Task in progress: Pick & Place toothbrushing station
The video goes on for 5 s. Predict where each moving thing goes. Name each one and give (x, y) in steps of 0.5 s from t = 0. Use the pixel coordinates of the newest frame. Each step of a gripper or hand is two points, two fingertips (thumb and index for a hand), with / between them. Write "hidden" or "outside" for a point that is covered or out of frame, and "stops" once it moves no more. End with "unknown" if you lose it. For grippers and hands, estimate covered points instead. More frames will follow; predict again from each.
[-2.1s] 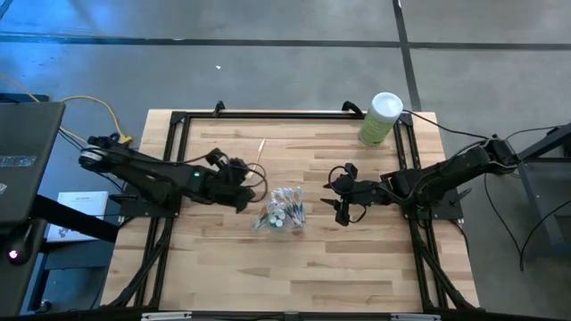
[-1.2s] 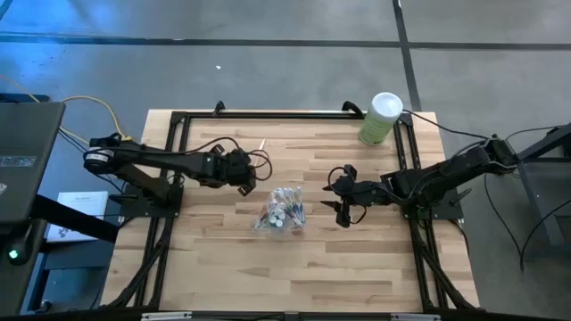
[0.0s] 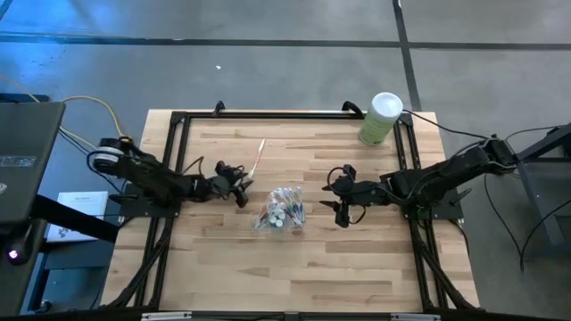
pink and white wrapped toothbrush: (257, 160) (255, 155) (255, 155) (255, 155) (255, 155) (257, 155) (259, 157) (253, 158) (242, 163) (246, 185) (261, 216)
robot's left gripper: (248, 174)/(253, 180) (251, 175)/(256, 181) (244, 170)/(250, 176) (234, 168)/(240, 174) (242, 164)/(247, 170) (246, 163)/(250, 168) (246, 167)/(246, 167) (244, 166)/(244, 166) (226, 172)/(227, 173) (229, 189)/(229, 190) (238, 212)/(238, 213)

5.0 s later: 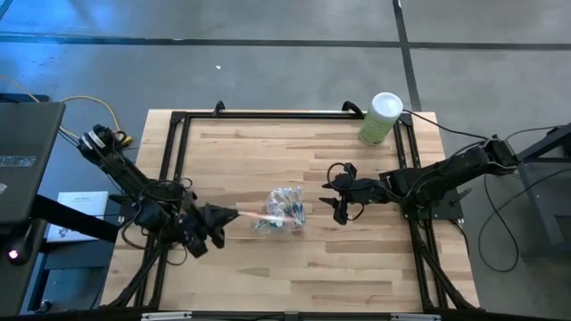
pink and white wrapped toothbrush: (261, 216) (270, 243) (289, 239) (298, 235) (304, 232) (304, 231) (304, 224) (303, 216) (302, 211) (301, 212) (297, 205)
robot's left gripper: (238, 212)/(238, 213) (250, 230)/(250, 230) (273, 232)/(273, 232) (292, 230)/(292, 231) (292, 229)/(292, 230) (292, 229)/(292, 229) (286, 219)/(287, 223) (279, 228)/(280, 233) (279, 212)/(282, 217) (294, 208)/(295, 213) (299, 203)/(299, 209)
robot's right gripper: (319, 198)/(322, 187) (316, 200)/(319, 189) (311, 226)/(309, 215) (307, 239)/(303, 228) (307, 238)/(305, 231) (306, 234)/(306, 232) (305, 228)/(304, 227) (311, 217)/(311, 217) (314, 213)/(314, 212) (312, 213)/(312, 213) (307, 204)/(307, 203)

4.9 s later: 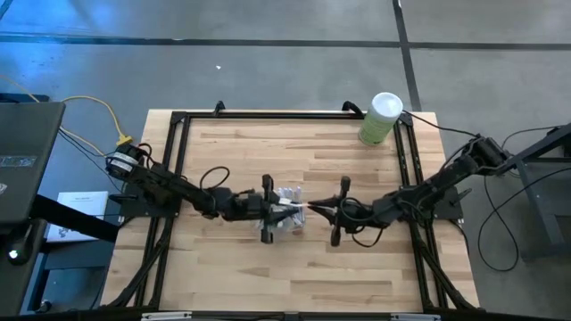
pink and white wrapped toothbrush: (297, 205) (295, 205) (294, 207) (285, 211) (279, 212) (276, 212) stops
robot's left gripper: (299, 204)/(299, 210) (298, 200)/(299, 206) (299, 203)/(299, 204) (293, 214)/(293, 214) (248, 217)/(248, 217) (248, 208)/(248, 208) (258, 209)/(259, 212) (258, 209)/(259, 218) (239, 183)/(239, 189) (222, 173)/(222, 173) (225, 178)/(225, 178)
robot's right gripper: (308, 205)/(308, 204) (306, 206)/(306, 205) (305, 209)/(306, 207) (306, 213)/(308, 198) (306, 211)/(310, 192) (305, 208)/(308, 189) (305, 208)/(308, 189) (305, 206)/(309, 188) (343, 184)/(345, 179) (357, 190)/(357, 189) (356, 189)/(356, 189)

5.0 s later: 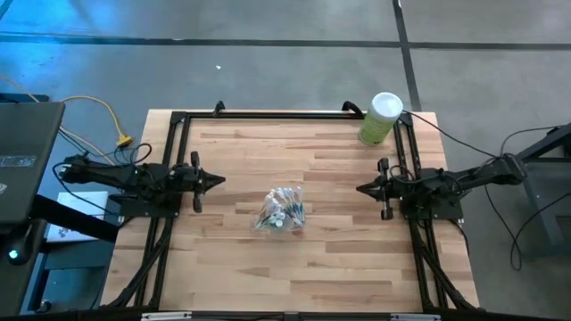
robot's right gripper: (356, 189)/(356, 188) (355, 191)/(355, 191) (354, 191)/(354, 191) (354, 190)/(354, 190) (353, 190)/(353, 190) (354, 202)/(354, 202) stops

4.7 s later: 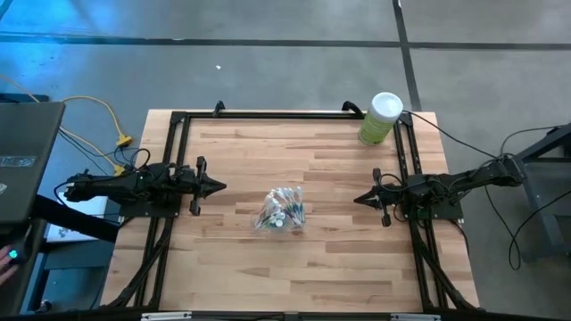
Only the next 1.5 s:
human hand: (0, 252)/(10, 247) (0, 248)/(11, 242) (1, 245)/(12, 236) (1, 241)/(13, 231)

